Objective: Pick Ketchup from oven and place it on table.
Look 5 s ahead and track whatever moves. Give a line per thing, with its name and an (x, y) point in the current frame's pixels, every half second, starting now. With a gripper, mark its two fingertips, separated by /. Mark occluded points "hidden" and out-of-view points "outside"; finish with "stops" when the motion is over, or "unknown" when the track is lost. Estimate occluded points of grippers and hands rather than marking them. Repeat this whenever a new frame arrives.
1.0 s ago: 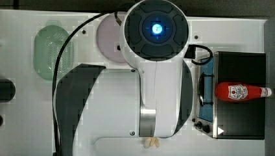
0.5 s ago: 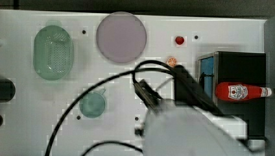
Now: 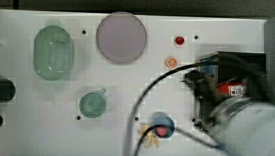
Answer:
red ketchup bottle: (242, 92) (242, 92) (242, 92) (242, 92) (243, 92) (247, 91) (251, 62) (171, 43) (162, 56) (157, 70) (151, 83)
gripper: (209, 115)/(193, 82) (249, 115)/(244, 89) (252, 112)/(251, 88) (244, 104)/(245, 81) (232, 103)/(232, 87) (235, 104)/(235, 87) (253, 82)/(249, 58) (172, 64)/(158, 45) (129, 85)/(116, 73) (151, 92)/(142, 81) (150, 99)/(141, 87)

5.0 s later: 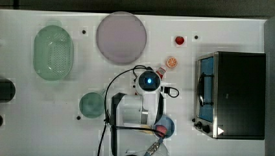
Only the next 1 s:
gripper: (150, 99)/(140, 87) (149, 98)/(138, 83) (153, 85)/(139, 67)

